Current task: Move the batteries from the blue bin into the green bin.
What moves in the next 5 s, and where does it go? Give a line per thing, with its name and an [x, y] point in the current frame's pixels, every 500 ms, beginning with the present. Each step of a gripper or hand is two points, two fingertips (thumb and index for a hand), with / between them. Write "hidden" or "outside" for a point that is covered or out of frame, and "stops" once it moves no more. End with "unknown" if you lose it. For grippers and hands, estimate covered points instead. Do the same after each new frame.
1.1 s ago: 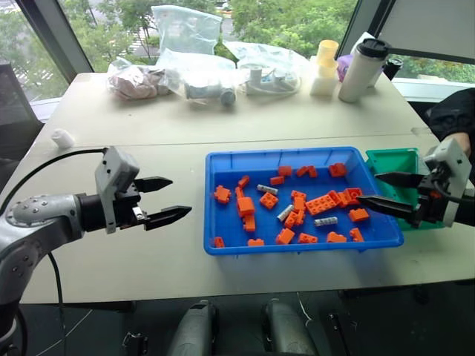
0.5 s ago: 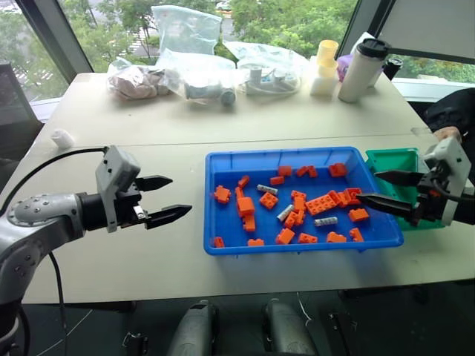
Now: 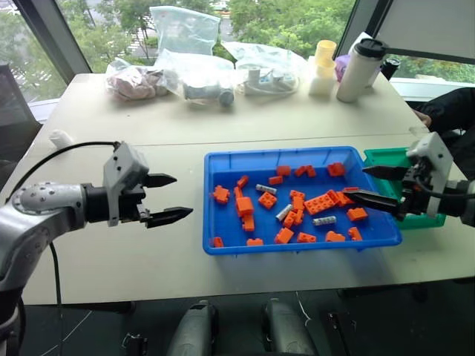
silver battery: [267, 190] [267, 190] [267, 190] [301, 185] [344, 179] [386, 174] [388, 176] hidden hidden hidden hidden
silver battery: [285, 213] [285, 213] [285, 213] [285, 213] [285, 213] [285, 213] [285, 213] [285, 213] [285, 213] [287, 209] [291, 198]
left gripper: [177, 179]/[194, 210] [184, 178]/[197, 212] [189, 185]/[200, 222] [206, 176]/[216, 213] [228, 166]/[237, 202] [249, 155]/[258, 191] [246, 159]/[253, 196] [234, 168]/[240, 206] [225, 175]/[231, 214] [228, 174]/[235, 213] [231, 172]/[238, 211]
right gripper: [361, 170]/[342, 193] [307, 166]/[292, 188] [263, 171]/[252, 190] [305, 173]/[296, 187] [355, 168]/[351, 182] [405, 164]/[407, 177] [392, 158]/[386, 171] [334, 164]/[318, 183] [288, 191]/[273, 216] [289, 197]/[274, 220] [294, 189]/[281, 208]
person's hand: [414, 111]/[411, 110] [412, 106]/[407, 104] [411, 100]/[405, 98] [411, 101]/[405, 98] [411, 101]/[405, 99] [411, 102]/[405, 99] [414, 105]/[408, 102] [414, 105]/[408, 102] [417, 107]/[411, 103] stops

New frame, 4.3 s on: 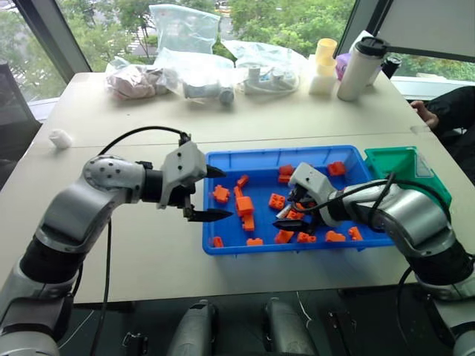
silver battery: [285, 213] [290, 202] [294, 192] [333, 160] [382, 166] [399, 179] hidden hidden hidden hidden hidden
silver battery: hidden hidden hidden [332, 229] [332, 229] [332, 229] [332, 229] [332, 229] [332, 229] [331, 229] [338, 205]
left gripper: [226, 174]/[233, 214] [230, 173]/[237, 212] [233, 171]/[240, 210] [247, 165]/[256, 204] [253, 162]/[262, 200] [257, 159]/[266, 197] [240, 170]/[245, 209] [238, 179]/[240, 219] [238, 183]/[240, 223] [237, 183]/[239, 223] [240, 174]/[244, 213]
right gripper: [286, 200]/[272, 224] [292, 193]/[278, 213] [297, 185]/[285, 202] [336, 154]/[321, 168] [381, 159]/[367, 171] [417, 157]/[404, 175] [371, 176]/[361, 205] [338, 191]/[339, 227] [326, 208]/[338, 238] [327, 219]/[333, 236] [333, 202]/[337, 208]

